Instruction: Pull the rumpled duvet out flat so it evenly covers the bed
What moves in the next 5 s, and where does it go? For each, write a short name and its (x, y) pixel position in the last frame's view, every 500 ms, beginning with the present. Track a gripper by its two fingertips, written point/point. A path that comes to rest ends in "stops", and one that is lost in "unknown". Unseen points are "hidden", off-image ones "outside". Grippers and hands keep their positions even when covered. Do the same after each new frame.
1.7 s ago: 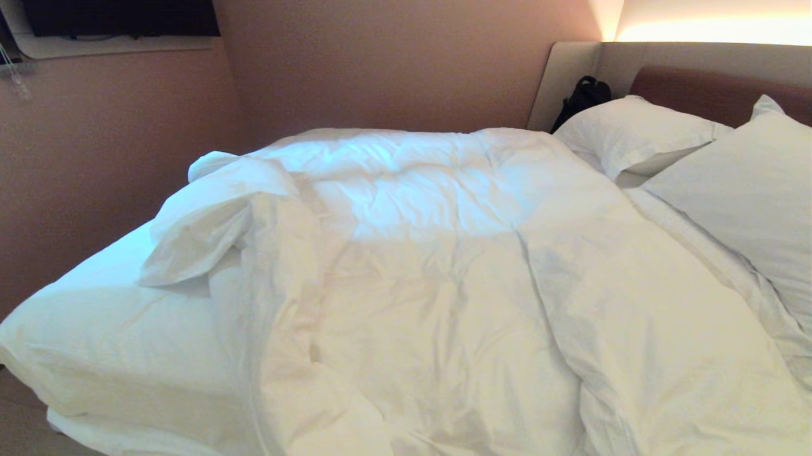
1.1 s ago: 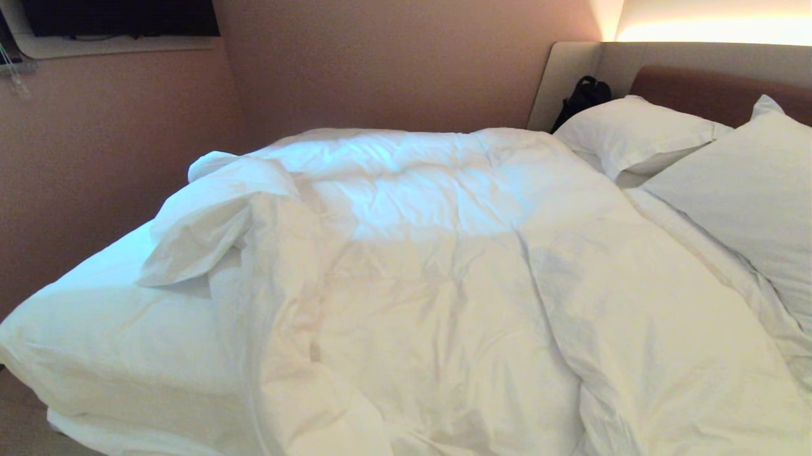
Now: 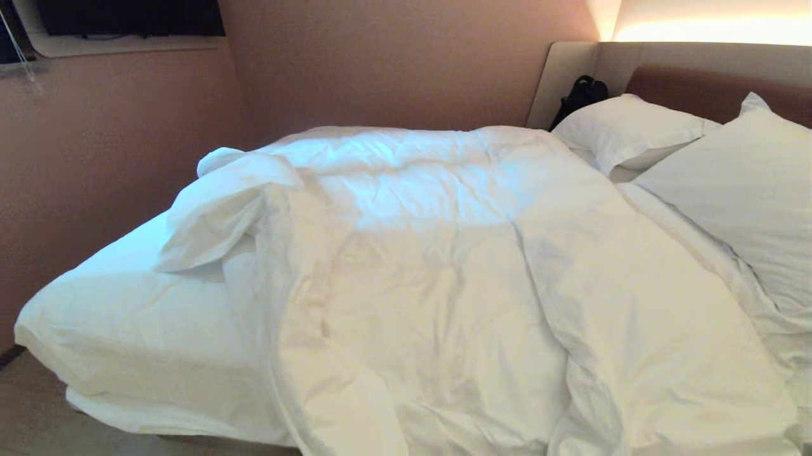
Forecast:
robot's right gripper: outside outside outside outside outside outside outside outside outside (770, 407)/(770, 407) (717, 426)/(717, 426)

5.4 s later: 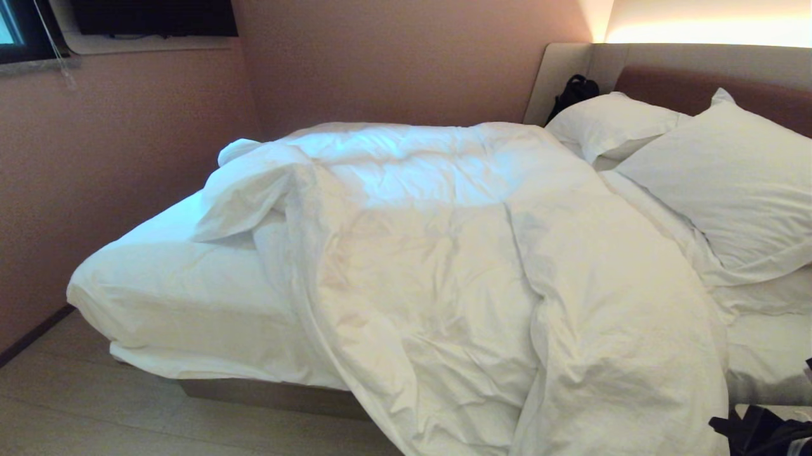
robot's right gripper: (706, 424)/(707, 424) (739, 411)/(739, 411) (753, 439)/(753, 439) outside outside (751, 455)/(751, 455) outside outside outside outside outside

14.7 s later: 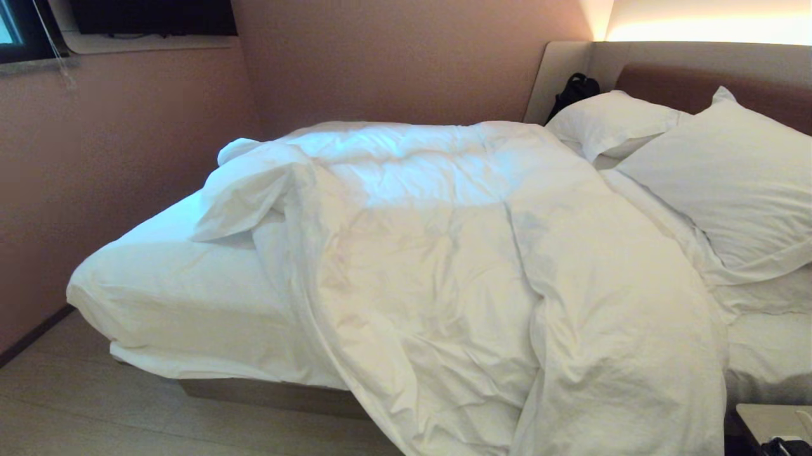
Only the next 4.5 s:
robot's right gripper: outside outside outside outside outside outside/(710, 451) (659, 452)/(705, 442) (655, 447)/(701, 436) (652, 442)/(696, 431) (647, 438)/(690, 425)

